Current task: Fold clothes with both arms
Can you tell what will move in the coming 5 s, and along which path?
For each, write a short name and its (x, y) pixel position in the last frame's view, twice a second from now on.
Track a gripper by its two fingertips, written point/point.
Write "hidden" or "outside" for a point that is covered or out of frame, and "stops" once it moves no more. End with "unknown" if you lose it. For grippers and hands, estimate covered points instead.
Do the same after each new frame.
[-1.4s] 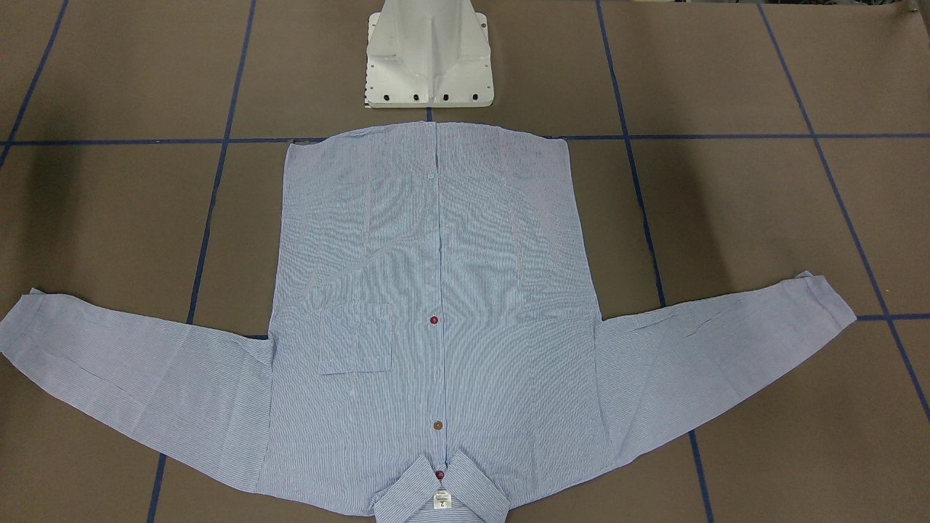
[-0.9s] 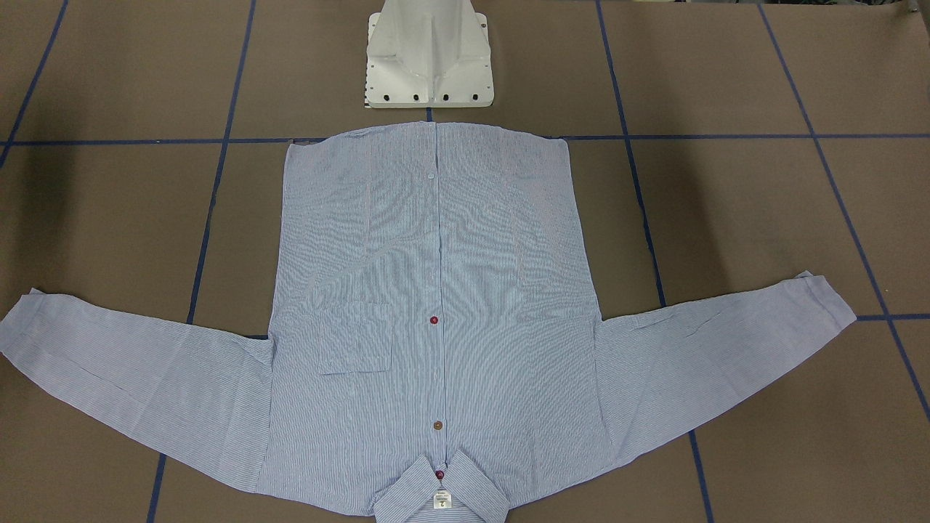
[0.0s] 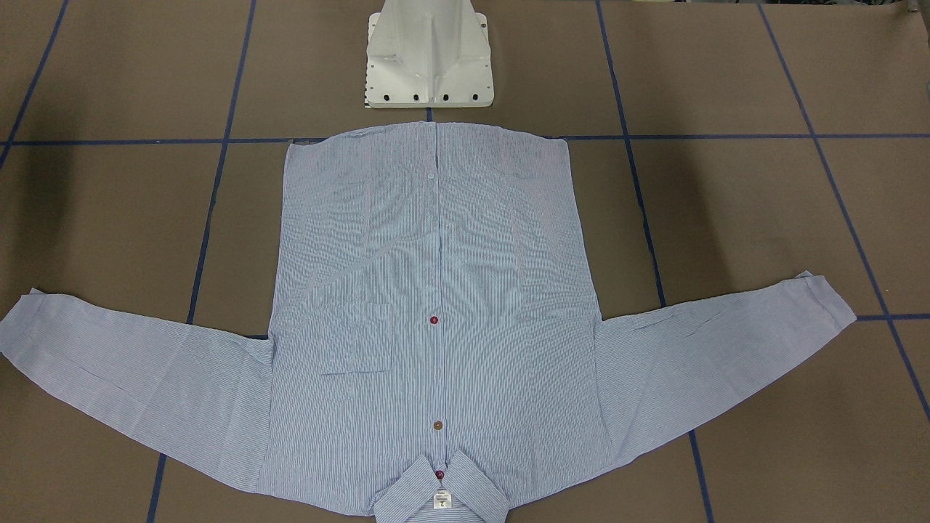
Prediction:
light blue striped shirt: (429, 331) (429, 331) (429, 331) (429, 331) (429, 331) (429, 331) (429, 331) (429, 331) (434, 331) (449, 330) (464, 329)
robot's right gripper: outside outside (30, 299)/outside (49, 303)/(19, 283) (50, 304)/(24, 286) (47, 304)/(28, 290) (45, 305)/(28, 293) (44, 299)/(44, 298) (88, 306)/(88, 306) (253, 331)/(252, 331) (394, 332)/(394, 332)

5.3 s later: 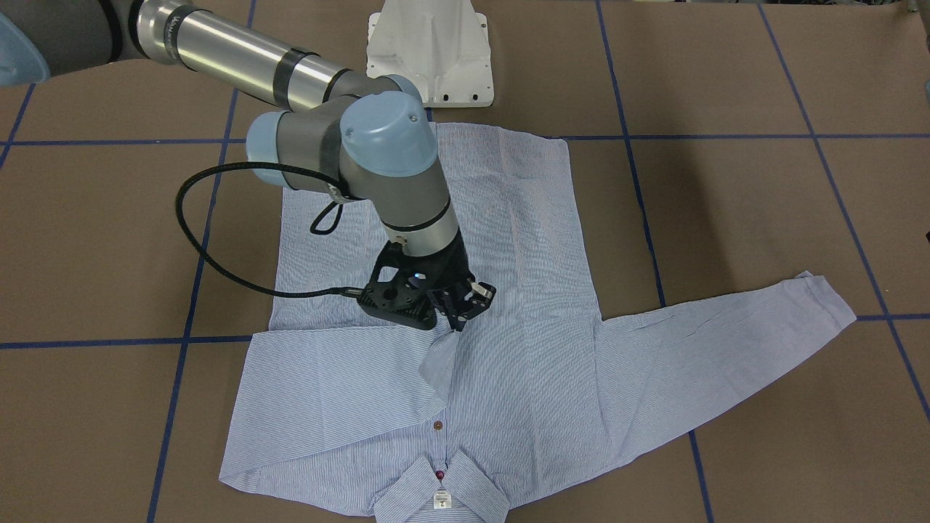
robot's left gripper: outside outside/(929, 242) outside/(926, 243) (926, 271)/(873, 257) (873, 263)/(832, 260) (855, 259)/(820, 260) (860, 269)/(829, 273) (854, 291)/(824, 295) (841, 293)/(815, 296) (825, 296)/(811, 298) (797, 323)/(797, 323)
robot's right gripper: (458, 326)/(458, 326) (503, 324)/(502, 324) (529, 312)/(517, 310) (568, 299)/(518, 288) (521, 312)/(470, 298) (442, 326)/(395, 308) (429, 327)/(383, 310) stops

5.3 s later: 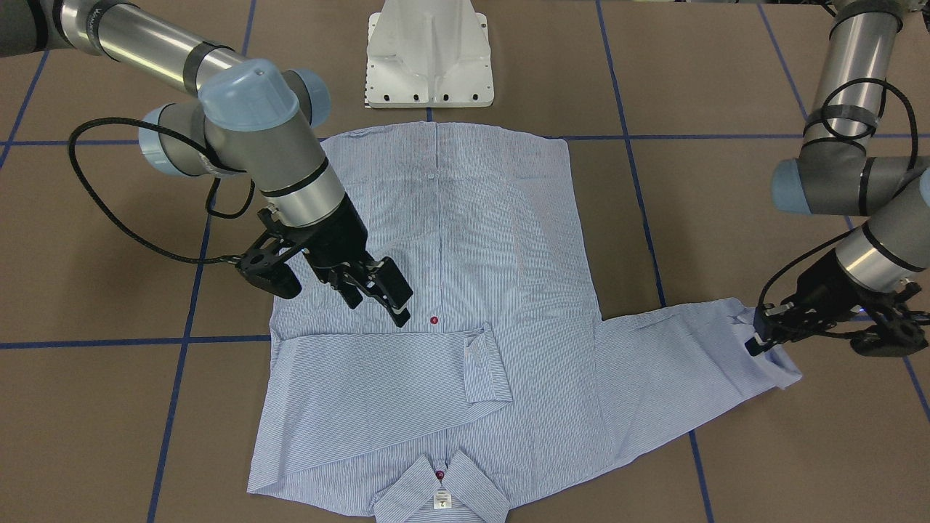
light blue striped shirt: (468, 328) (450, 327) (439, 326) (434, 324) stops
robot's left gripper: (752, 351)/(752, 351) (584, 339)/(584, 339) (421, 297)/(420, 297) (359, 291)/(358, 291) (359, 284)/(327, 288) (406, 238)/(357, 237) (484, 211)/(439, 205) (516, 215)/(469, 208) stops
robot's right gripper: (403, 322)/(359, 306) (262, 334)/(221, 316) (149, 329)/(112, 311) (131, 325)/(93, 306) (134, 324)/(96, 306) (243, 279)/(206, 264) (324, 197)/(290, 180) (326, 170)/(295, 154) (316, 169)/(288, 153) (310, 165)/(282, 149) (310, 161)/(285, 146)

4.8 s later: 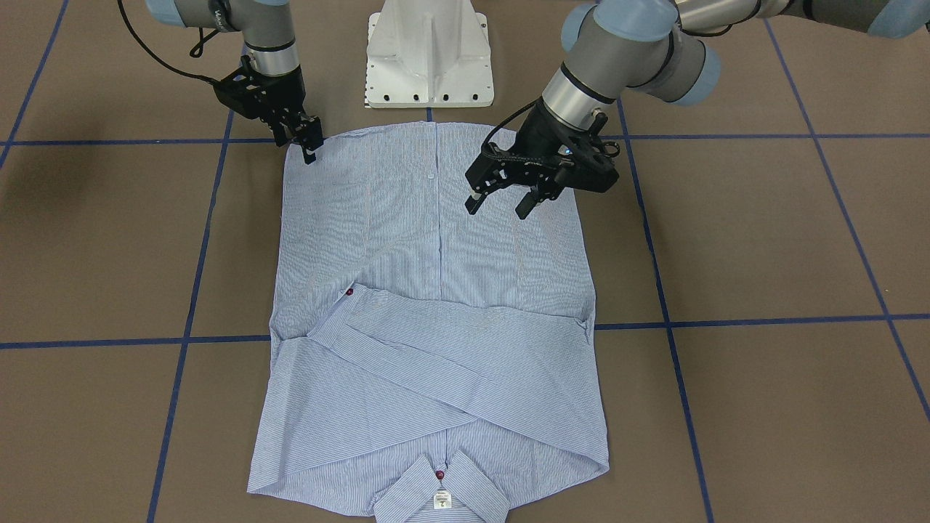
robot's left gripper: (517, 217)/(471, 211) (516, 217)/(470, 211) (515, 216)/(469, 212) (525, 198)/(482, 199) (560, 157)/(521, 161) (571, 144)/(537, 150) (572, 143)/(543, 150) (571, 145)/(545, 151) (571, 146)/(547, 152) (565, 148)/(553, 152) (558, 146)/(557, 146)
robot's right gripper: (310, 163)/(283, 147) (309, 161)/(287, 147) (299, 156)/(295, 154) (298, 148)/(297, 148) stops

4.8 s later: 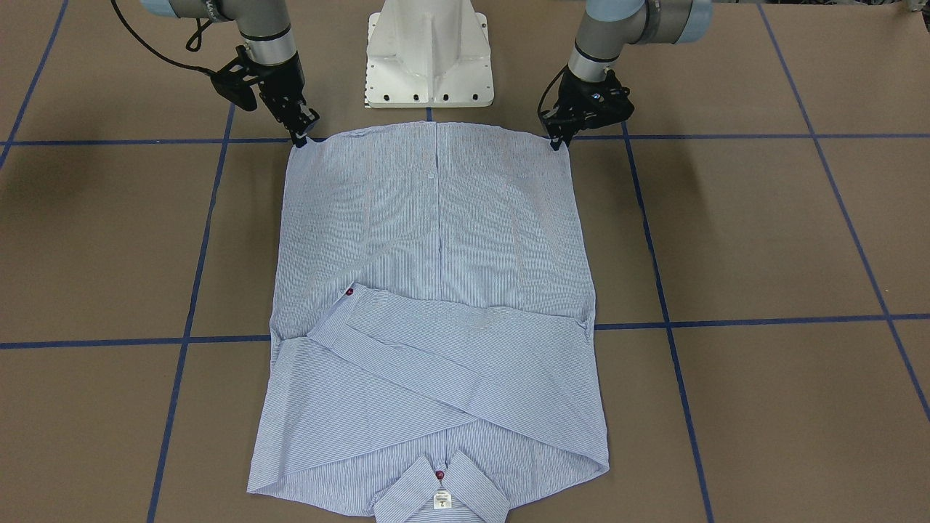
light blue striped shirt: (432, 323) (433, 319) (434, 315) (434, 310) (433, 304) (434, 315) (434, 344) (435, 364) (436, 374) (436, 382) (437, 385)
robot's left gripper: (562, 147)/(553, 149) (560, 141)/(559, 141) (554, 109)/(553, 109) (538, 98)/(537, 98) (570, 123)/(569, 123) (594, 154)/(593, 154) (605, 223)/(605, 224) (608, 267)/(608, 267) (601, 329)/(601, 330) (610, 367)/(610, 367) (620, 391)/(620, 392)
robot's right gripper: (301, 147)/(301, 146) (301, 146)/(301, 146) (296, 135)/(296, 135) (285, 126)/(284, 126) (275, 145)/(274, 145) (273, 179)/(273, 179) (253, 252)/(253, 252) (250, 304)/(250, 303) (264, 362)/(264, 362) (271, 400)/(271, 399) (269, 427)/(268, 426)

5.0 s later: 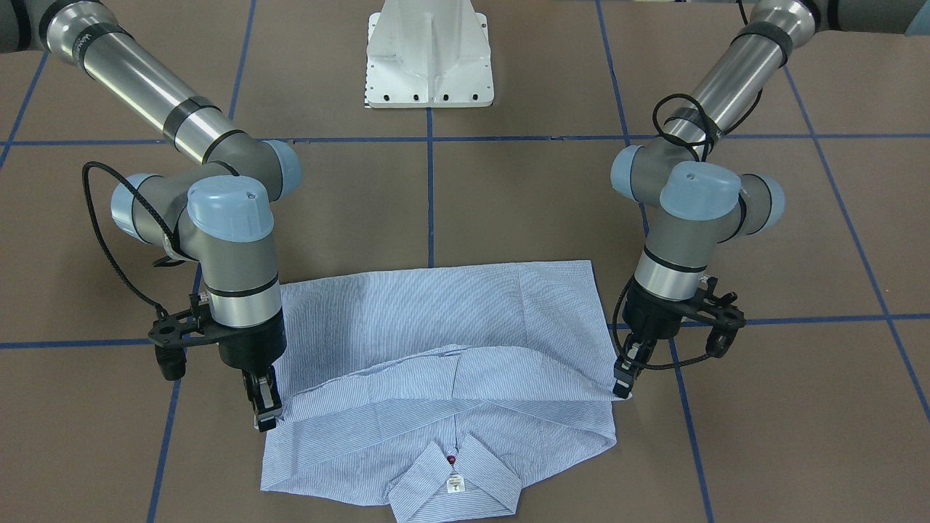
light blue striped shirt: (437, 385) (437, 385) (437, 385) (437, 385) (437, 385) (437, 385) (437, 385) (437, 385) (437, 385) (438, 382) (422, 319)
robot's left gripper: (620, 394)/(620, 394) (631, 418)/(625, 424) (644, 425)/(636, 434) (644, 418)/(635, 427) (652, 389)/(643, 396) (655, 386)/(646, 393) (655, 385)/(647, 393) (655, 386)/(647, 393) (656, 385)/(647, 393) (655, 385)/(646, 392) (651, 372)/(642, 379)
robot's right gripper: (268, 428)/(268, 427) (269, 449)/(268, 447) (248, 466)/(245, 456) (248, 449)/(245, 437) (289, 342)/(280, 327) (290, 307)/(278, 291) (284, 304)/(273, 288) (285, 300)/(274, 285) (284, 297)/(277, 287) (286, 282)/(286, 282) (317, 187)/(317, 187)

